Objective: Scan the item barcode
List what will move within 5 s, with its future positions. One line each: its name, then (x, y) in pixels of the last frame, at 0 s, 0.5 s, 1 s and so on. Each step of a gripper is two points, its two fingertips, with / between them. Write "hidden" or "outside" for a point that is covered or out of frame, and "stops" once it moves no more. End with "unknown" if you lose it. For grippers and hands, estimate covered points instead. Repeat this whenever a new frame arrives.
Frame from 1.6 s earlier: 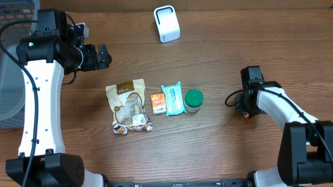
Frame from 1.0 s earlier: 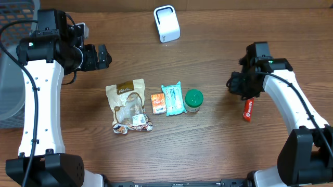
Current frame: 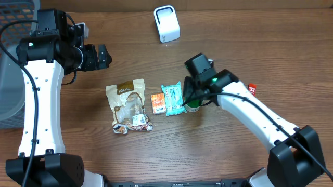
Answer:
green-lidded jar: (194, 100) (194, 100) (194, 101) (195, 102) (196, 102) (198, 102) (202, 106) stops
robot's right gripper: (187, 89)/(203, 90) (186, 94)/(207, 95) (188, 100)/(207, 101) (188, 103)/(209, 102) (189, 104)/(209, 101) (190, 106)/(209, 103) (195, 112)/(212, 109) stops

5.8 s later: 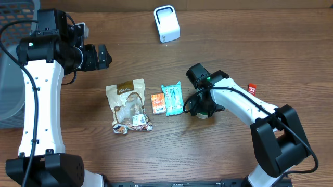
green-lidded jar: (203, 106) (203, 106) (203, 106) (203, 106) (203, 106) (203, 106) (203, 106) (203, 106) (203, 106) (202, 96) hidden
robot's right gripper: (195, 112)/(213, 108) (195, 111)/(213, 108) (195, 113)/(213, 110) (193, 112)/(213, 109) (195, 113)/(215, 109) (194, 110)/(214, 105) (194, 109)/(213, 104) (195, 109)/(212, 105) (196, 109)/(211, 106) (195, 97)/(211, 93) (187, 68)/(205, 64)

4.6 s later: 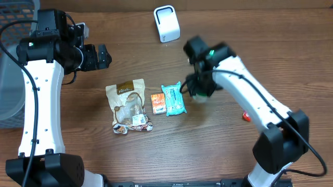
green-lidded jar: (201, 90) hidden hidden (168, 13) (166, 6) (166, 4) (164, 4) hidden hidden hidden (232, 89)
robot's right gripper: (193, 92)/(210, 87) (185, 65)/(203, 60) (168, 38)/(184, 35) (163, 13)/(177, 11) (161, 6)/(176, 4) outside (160, 4)/(173, 5) (167, 5)/(181, 7) (213, 39)/(229, 43) (218, 84)/(234, 85) (220, 88)/(244, 90)

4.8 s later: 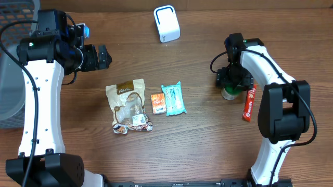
robot's right gripper: (220, 88)/(243, 90) (222, 78)/(247, 81) (209, 68)/(219, 69) (165, 98)/(170, 97) (147, 110)/(156, 107) (155, 106)/(165, 103) (156, 106)/(167, 104) (148, 110)/(163, 107) (162, 93)/(186, 92) (175, 95)/(199, 94) (182, 92)/(207, 93)

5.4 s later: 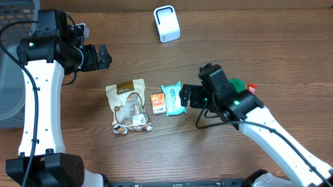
teal wipes packet: (174, 99) (174, 99) (174, 99) (174, 99) (174, 99) (180, 100) (187, 98) stops
robot's right gripper: (181, 95)/(205, 96) (181, 100)/(203, 100) (178, 101)/(197, 100) (180, 104)/(194, 103) (179, 105)/(192, 104) (196, 104)/(212, 103) (194, 92)/(212, 91) (183, 99)/(198, 94) (177, 101)/(193, 91) (180, 102)/(194, 92) (183, 103)/(193, 97)

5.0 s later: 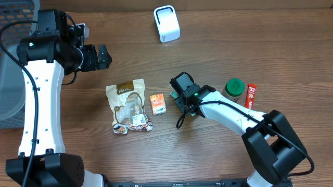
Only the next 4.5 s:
teal wipes packet: (187, 99) (187, 99) (185, 100) (182, 100) (180, 96) (176, 96) (174, 98) stops
robot's right gripper: (183, 103)/(193, 97) (183, 105)/(193, 99) (183, 105)/(189, 101) (181, 105)/(181, 105) (183, 95)/(183, 95) (177, 97)/(177, 97) (177, 99)/(177, 99) (180, 97)/(181, 98) (184, 93)/(188, 94) (168, 85)/(174, 82)

